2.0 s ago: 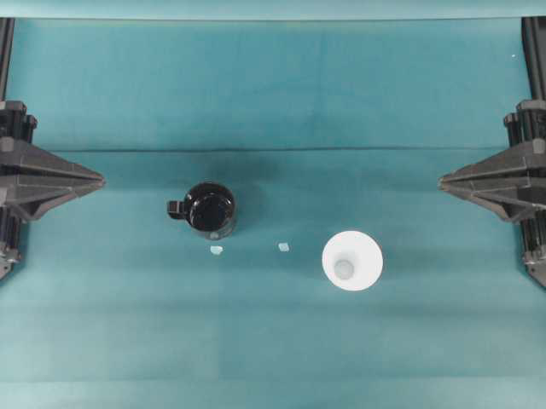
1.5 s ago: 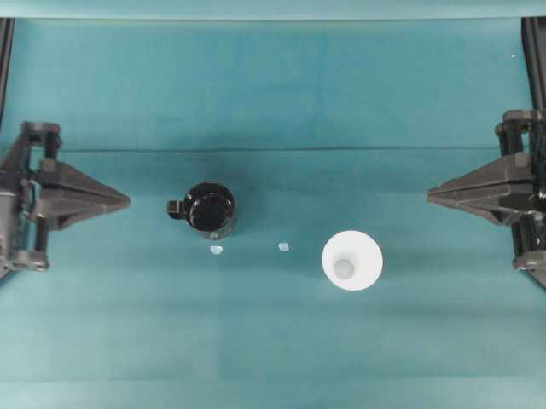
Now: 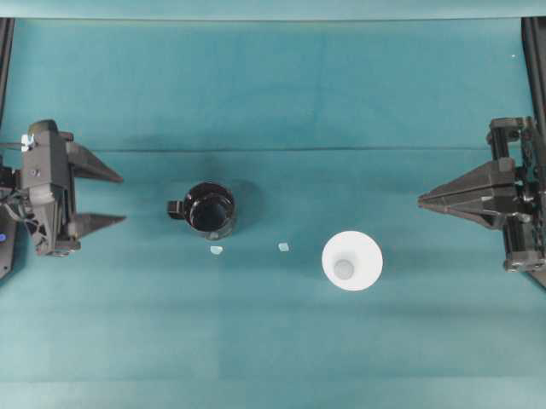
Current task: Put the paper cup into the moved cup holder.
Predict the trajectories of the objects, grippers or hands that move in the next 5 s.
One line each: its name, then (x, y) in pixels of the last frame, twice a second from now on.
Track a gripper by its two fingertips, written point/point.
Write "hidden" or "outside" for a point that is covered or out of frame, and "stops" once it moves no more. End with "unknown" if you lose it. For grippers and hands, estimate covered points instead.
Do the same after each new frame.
black cup holder with handle: (207, 210) (207, 210) (207, 210) (207, 210) (207, 210) (207, 210) (207, 210) (208, 211) (211, 216) (222, 215) (247, 212)
robot's left gripper: (123, 173)/(126, 223) (136, 175)/(136, 226) (163, 175)/(163, 225) (175, 175)/(175, 224) (177, 177)/(178, 225) (179, 177)/(180, 224) (179, 178)/(180, 225) (179, 182)/(181, 222) (184, 213)/(184, 225) (193, 209)/(193, 222) (215, 201)/(215, 214)

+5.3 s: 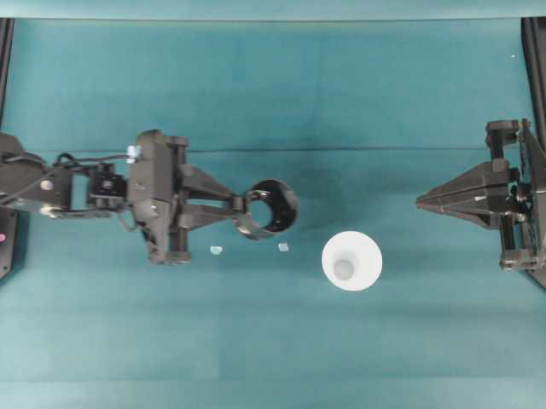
black cup holder with handle: (266, 209) (291, 219) (298, 228) (287, 232) stops
robot's left gripper: (239, 199)/(239, 213) (269, 210)/(269, 223) (275, 220)/(275, 232) (262, 231)/(262, 243) (260, 230)/(259, 243) (260, 227)/(259, 248) (257, 215)/(255, 262) (249, 210)/(248, 259) (247, 209)/(245, 258) (243, 210)/(241, 259) (242, 210)/(240, 258)
robot's right gripper: (424, 201)/(424, 200) (424, 201)/(424, 200) (424, 197)/(424, 195) (424, 196)/(424, 194) (424, 194)/(424, 193) (424, 195)/(424, 194) (424, 196)/(424, 195) (421, 202)/(421, 198) (402, 237)/(413, 188) (369, 250)/(387, 203) (354, 264)/(373, 218)

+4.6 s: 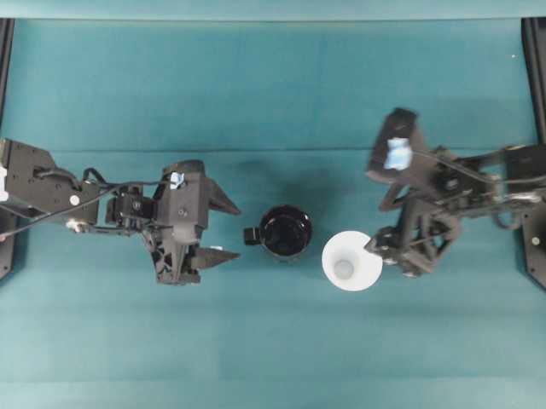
white paper cup: (352, 261) (352, 261) (352, 261) (336, 246) (319, 232) (301, 222) (284, 222) (285, 226) (284, 227) (286, 229) (288, 230)
robot's right gripper: (365, 253)/(383, 206) (354, 264)/(373, 218) (352, 248)/(359, 230) (362, 244)/(363, 243) (342, 210)/(343, 208) (301, 195)/(302, 193) (289, 201)/(289, 199) (291, 204)/(292, 203) (291, 206)/(291, 205) (281, 220)/(296, 192) (275, 228)/(298, 184)

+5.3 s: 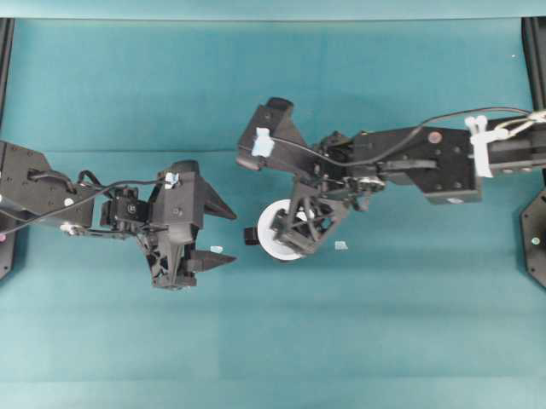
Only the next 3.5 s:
robot's right gripper: (277, 232)/(300, 188) (292, 234)/(312, 188) (300, 232)/(318, 184) (322, 225)/(333, 171) stops

